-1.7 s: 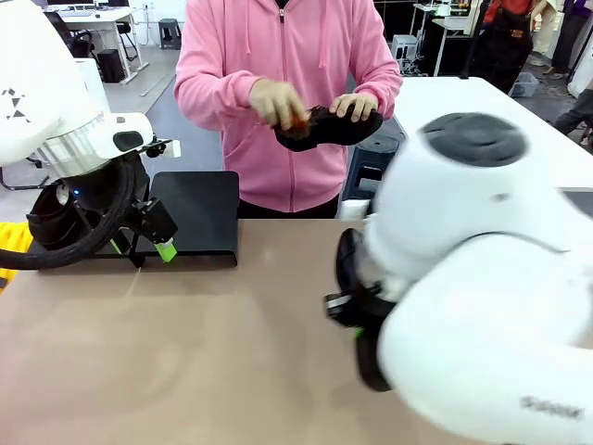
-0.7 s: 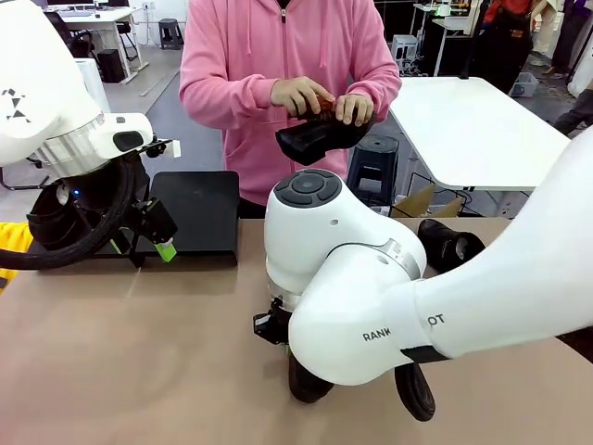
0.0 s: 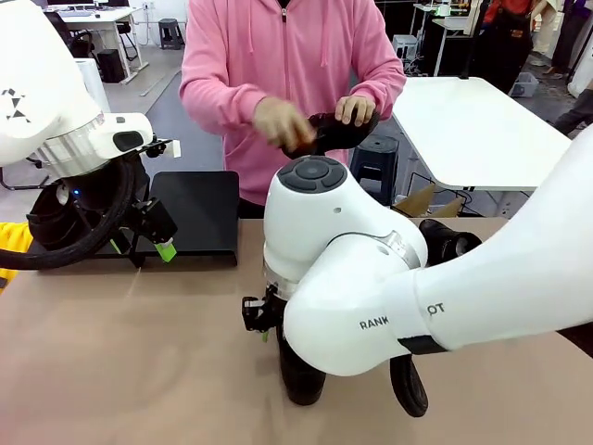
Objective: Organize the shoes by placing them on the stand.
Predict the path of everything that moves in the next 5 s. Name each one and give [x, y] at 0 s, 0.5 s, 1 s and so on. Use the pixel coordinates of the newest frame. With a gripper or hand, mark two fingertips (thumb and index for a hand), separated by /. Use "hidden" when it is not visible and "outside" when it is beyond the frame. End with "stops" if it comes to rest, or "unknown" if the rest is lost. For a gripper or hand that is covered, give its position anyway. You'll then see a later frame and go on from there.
black leather shoe: [329, 132] [324, 118] [328, 103] [341, 107] [348, 107] [354, 106] [362, 108] [368, 108] [365, 117] [358, 121] [364, 119]
brown wooden shoe brush: [297, 136] [290, 114] [305, 92] [315, 95] [315, 94] [314, 92] [310, 98] [308, 101] [309, 108] [317, 100] [320, 112]
hand on the left: [313, 135]/[296, 147] [301, 108]/[292, 126] [315, 76]/[308, 96] [327, 82]/[319, 101] [328, 82]/[321, 100] [327, 79]/[320, 97] [321, 90]/[315, 108] [320, 97]/[313, 113] [322, 98]/[312, 115] [330, 88]/[321, 103] [334, 100]/[324, 114]
hand on the right: [336, 113]/[338, 121] [343, 124]/[346, 134] [347, 116]/[331, 132] [360, 101]/[335, 129] [361, 100]/[338, 123] [357, 102]/[340, 118] [363, 100]/[352, 112] [369, 102]/[360, 118] [366, 109]/[352, 129] [366, 113]/[350, 136] [370, 104]/[363, 138]
robot's left gripper: [169, 257]/[129, 249] [168, 257]/[129, 249] [168, 257]/[129, 249] [168, 257]/[128, 249] [184, 268]/[143, 258] [268, 317]/[216, 312] [272, 308]/[217, 308] [286, 307]/[231, 317] [288, 329]/[235, 336] [295, 341]/[244, 345] [293, 351]/[261, 352]
robot's right gripper: [301, 337]/[265, 335] [313, 332]/[260, 324] [309, 337]/[257, 329] [316, 326]/[262, 323] [411, 285]/[355, 273] [450, 308]/[395, 291] stops

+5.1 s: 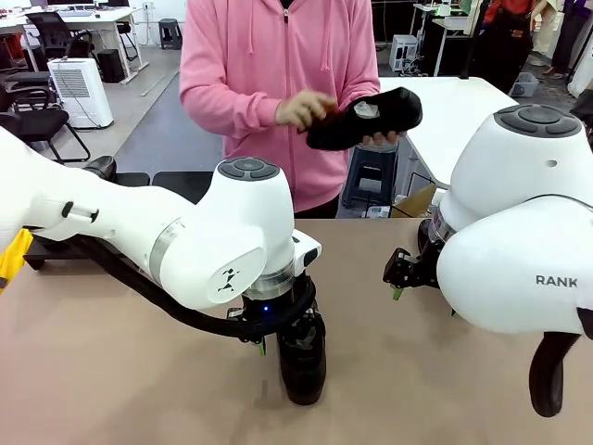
black leather shoe: [300, 338] [297, 339] [264, 300] [229, 268] [190, 246] [152, 223] [126, 199] [117, 194] stops
black leather shoe: [365, 119] [368, 125] [363, 123] [362, 120] [366, 113] [371, 104] [378, 87] [380, 85] [387, 90] [381, 107] [357, 122]
brown wooden shoe brush: [321, 114] [320, 125] [330, 112] [336, 102] [335, 99] [334, 97] [332, 97] [325, 98] [326, 103] [330, 106] [357, 92]
hand on the left: [335, 102]/[324, 117] [341, 111]/[331, 124] [349, 96]/[338, 111] [352, 86]/[341, 103] [348, 85]/[340, 102] [347, 84]/[340, 103] [346, 88]/[341, 105] [332, 87]/[338, 103] [336, 93]/[333, 111] [343, 90]/[335, 106] [374, 73]/[367, 87]
hand on the right: [371, 102]/[365, 138] [362, 98]/[374, 142] [361, 98]/[369, 141] [361, 98]/[364, 137] [364, 98]/[360, 126] [365, 99]/[358, 114] [358, 100]/[370, 99] [369, 101]/[381, 98] [377, 97]/[383, 107] [380, 98]/[383, 125] [372, 101]/[369, 137]
robot's left gripper: [290, 350]/[264, 350] [280, 350]/[277, 350] [280, 332]/[278, 332] [171, 257]/[169, 257] [126, 232]/[124, 232] [130, 237]/[128, 237] [99, 214]/[97, 214] [93, 202]/[91, 202] [96, 203]/[95, 203] [95, 205]/[93, 206] [96, 209]/[94, 209]

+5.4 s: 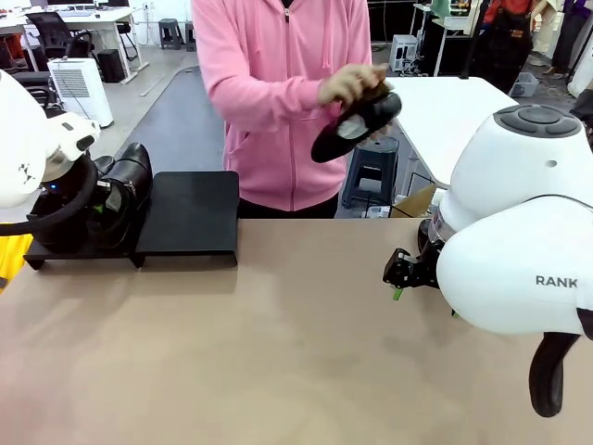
black leather shoe: [356, 124] [351, 119] [356, 110] [368, 110] [377, 117] [382, 129] [445, 167] hidden hidden hidden hidden
brown wooden shoe brush: [367, 92] [342, 109] [335, 113] [303, 121] [259, 137] [269, 143] [283, 154] [292, 159] [297, 163] [292, 163] [281, 159]
hand on the left: [384, 71]/[376, 85] [349, 93]/[349, 108] [342, 98]/[347, 113] [310, 108]/[313, 124] [262, 124]/[264, 142] [272, 131]/[275, 150] [285, 142]/[287, 163] [297, 148]/[293, 170] [304, 152]/[299, 174] [297, 152]/[293, 175] [285, 148]/[285, 171]
hand on the right: [372, 103]/[369, 138] [359, 96]/[359, 141] [352, 99]/[350, 138] [360, 103]/[356, 135] [375, 104]/[369, 136] [393, 112]/[377, 146] [458, 151]/[470, 157] outside outside outside outside
robot's left gripper: [99, 209]/[97, 209] [102, 207]/[83, 208] [104, 194]/[77, 193] [103, 192]/[74, 191] [107, 193]/[79, 192] [113, 161]/[84, 159] [107, 110]/[72, 105] [193, 198]/[163, 194] [189, 222]/[158, 218] [204, 232]/[173, 227] [245, 310]/[211, 308]

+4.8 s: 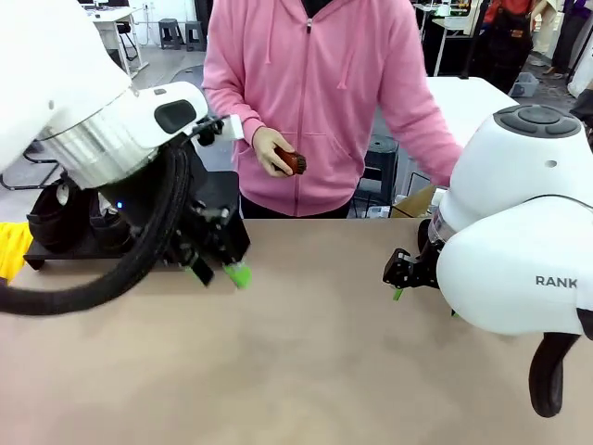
brown wooden shoe brush: [288, 160] [270, 158] [256, 154] [252, 160] stops
hand on the left: [294, 149]/[291, 172] [273, 146]/[276, 168] [258, 143]/[259, 165] [251, 152]/[250, 175] [243, 153]/[247, 175] stops
robot's left gripper: [243, 279]/[210, 277] [230, 305]/[196, 304] stops
robot's right gripper: [452, 313]/[397, 295] [452, 313]/[397, 295] [452, 308]/[398, 293] [463, 294]/[408, 288] [486, 274]/[437, 282] [481, 279]/[430, 285] [483, 263]/[435, 268] [478, 236]/[436, 243] [476, 235]/[435, 242] [512, 234]/[469, 238] [502, 240]/[469, 245]

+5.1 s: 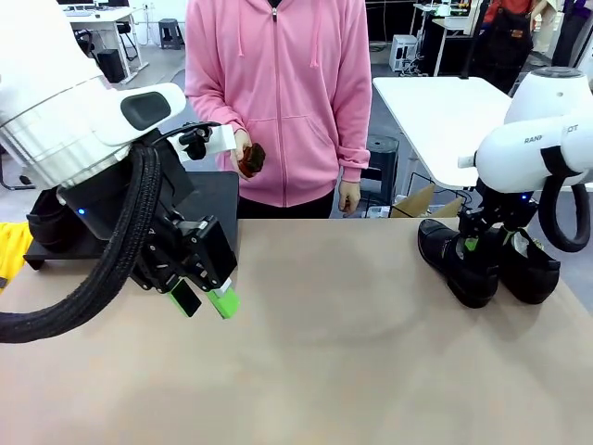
black leather shoe: [458, 262] [458, 262] [458, 262] [458, 262] [455, 262] [438, 242] [394, 266] [393, 270] [363, 293] [323, 310] [308, 324]
robot's right gripper: [500, 243]/[470, 247] [491, 257]/[469, 261] [485, 268]/[467, 270] [478, 268]/[476, 269] [476, 267]/[474, 267] [462, 249]/[459, 249] [410, 278]/[407, 278] [419, 276]/[416, 276] [387, 305]/[384, 304] [343, 331]/[340, 331] [325, 330]/[322, 329]

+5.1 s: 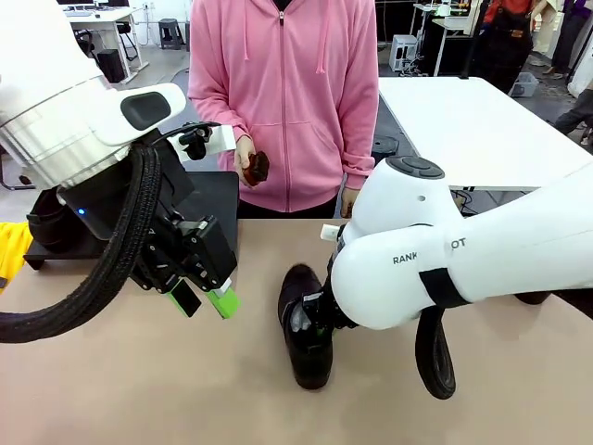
robot's left gripper: [231, 309]/[197, 307] [231, 309]/[197, 307] [231, 309]/[197, 307] [231, 309]/[197, 307] [233, 312]/[198, 310] [259, 325]/[219, 323] [335, 295]/[297, 299] [342, 291]/[304, 295] [346, 291]/[313, 295] [354, 307]/[322, 309] [347, 319]/[318, 322]
robot's right gripper: [326, 334]/[321, 333] [338, 336]/[310, 331] [357, 325]/[309, 318] [355, 329]/[308, 321] [364, 316]/[317, 306] [441, 284]/[396, 261] [465, 299]/[422, 271] stops

